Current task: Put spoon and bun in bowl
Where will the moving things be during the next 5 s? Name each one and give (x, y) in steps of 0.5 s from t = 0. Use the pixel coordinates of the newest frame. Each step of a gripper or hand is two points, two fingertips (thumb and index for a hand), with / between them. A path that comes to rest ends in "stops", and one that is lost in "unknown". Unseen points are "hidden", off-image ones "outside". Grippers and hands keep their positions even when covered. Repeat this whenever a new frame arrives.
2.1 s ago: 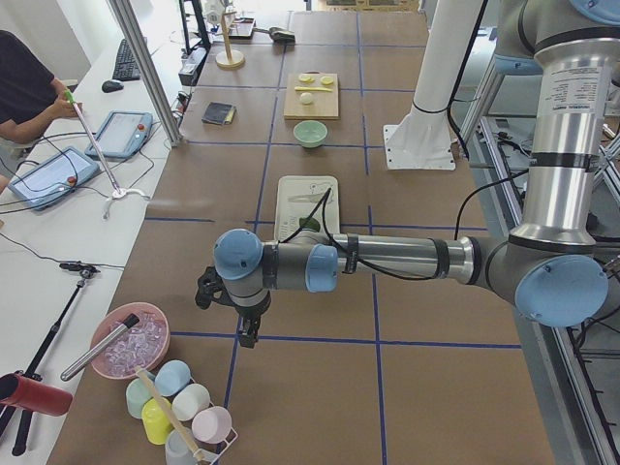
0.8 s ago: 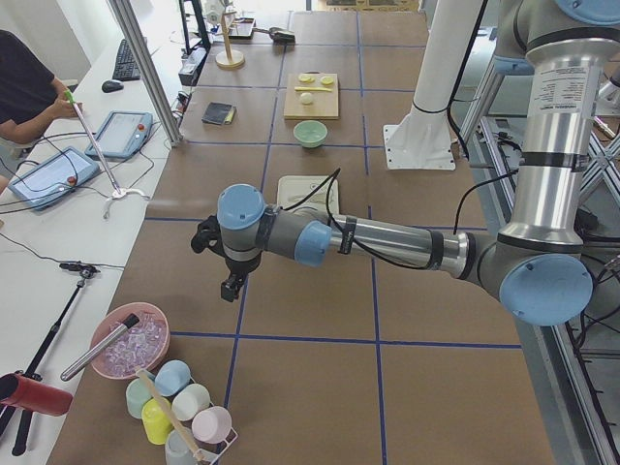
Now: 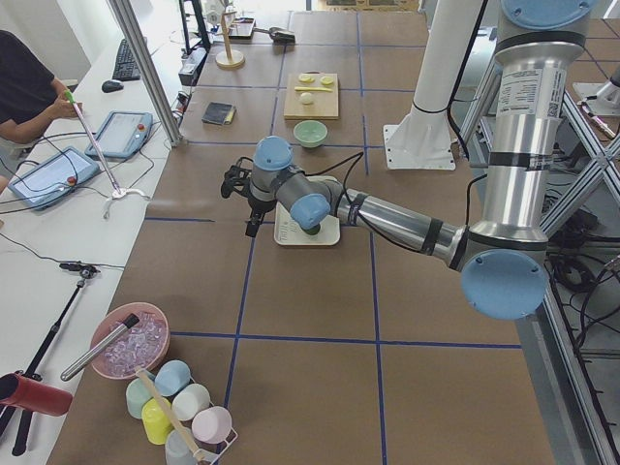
white spoon: hidden hidden (310, 198) (310, 198) (310, 198) (310, 198) (310, 198) (310, 198) (310, 196) (307, 184) (305, 173)
robot's left gripper: (250, 236)/(262, 211) (268, 213)/(274, 190) (289, 203)/(291, 183) (299, 199)/(299, 183) (299, 201)/(299, 187) (301, 202)/(301, 190) (301, 202)/(301, 192) (301, 204)/(301, 194) (302, 203)/(302, 194) (302, 199)/(302, 195) (300, 188)/(300, 185)
robot's right gripper: outside outside outside outside outside outside outside outside (299, 8)/(301, 3) (292, 19)/(295, 14) (290, 43)/(294, 37)

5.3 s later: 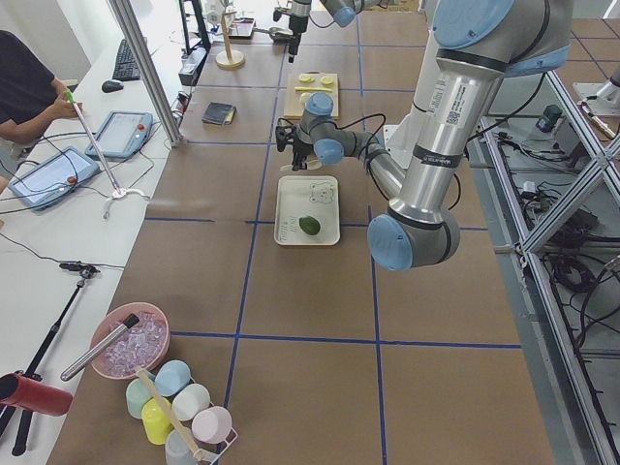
white spoon: (303, 166) (302, 152) (301, 139) (301, 128) (302, 131) stops
robot's left gripper: (296, 175)/(296, 171) (292, 142)/(291, 138) (292, 128)/(290, 124) (293, 129)/(292, 125) (294, 128)/(292, 125) (295, 131)/(293, 128) (297, 134)/(294, 125) (295, 133)/(291, 113) (279, 141)/(280, 122) (261, 155)/(266, 138) (243, 169)/(252, 152)
robot's right gripper: (292, 62)/(296, 55) (298, 82)/(301, 73) (302, 94)/(305, 83) (306, 100)/(308, 89) (308, 103)/(310, 93) (309, 101)/(309, 99) (306, 99)/(306, 97) (299, 97)/(299, 96) (296, 101)/(296, 100) (305, 121)/(305, 120) (310, 129)/(310, 126)

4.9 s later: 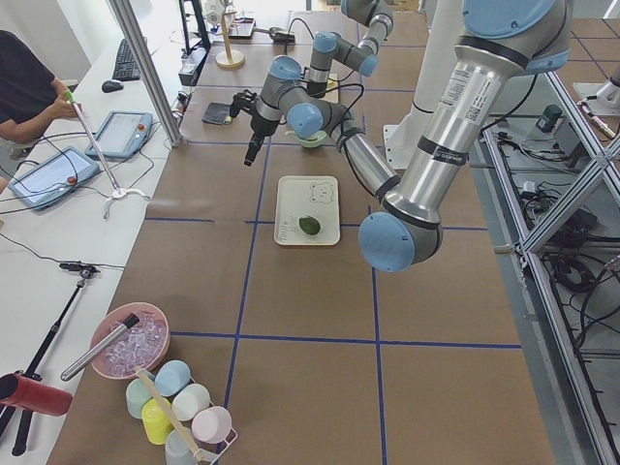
human hand on the right: (75, 102)/(81, 107) (73, 94)/(80, 99) (72, 86)/(80, 91) (71, 78)/(79, 83) (71, 87)/(77, 90) (71, 92)/(76, 95) (70, 93)/(75, 96) (70, 94)/(75, 97) (74, 88)/(78, 90) stops
human hand on the left: (66, 90)/(68, 98) (66, 89)/(69, 96) (66, 89)/(70, 93) (66, 88)/(72, 91) (74, 81)/(80, 83) stops
robot's left gripper: (248, 165)/(256, 147) (228, 200)/(242, 182) (218, 246)/(236, 226) (231, 288)/(247, 263) (235, 309)/(249, 279) (242, 319)/(256, 287) (246, 320)/(259, 288) (246, 321)/(259, 289) (248, 327)/(261, 295) (250, 332)/(262, 300) (252, 335)/(264, 302)
robot's right gripper: (310, 128)/(310, 127) (310, 129)/(311, 121) (309, 129)/(310, 119) (302, 112)/(304, 101) (290, 76)/(290, 65) (285, 45)/(283, 35) (298, 23)/(294, 14) (311, 8)/(308, 1) (309, 5)/outside (301, 10)/(300, 4) (299, 11)/(299, 4)

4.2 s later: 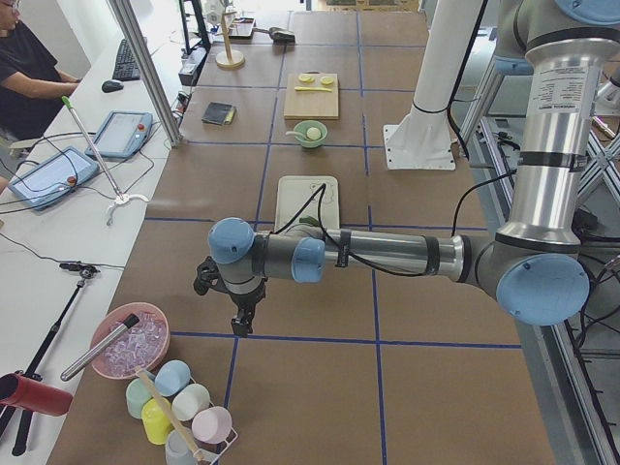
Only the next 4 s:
human hand on the right: (76, 84)/(80, 86) (75, 85)/(80, 87) (75, 86)/(80, 89) (73, 88)/(78, 91) (71, 91)/(75, 95) (69, 94)/(72, 99) stops
robot's left gripper: (249, 329)/(261, 297) (250, 332)/(262, 300) (254, 340)/(265, 306) (255, 347)/(265, 312) stops

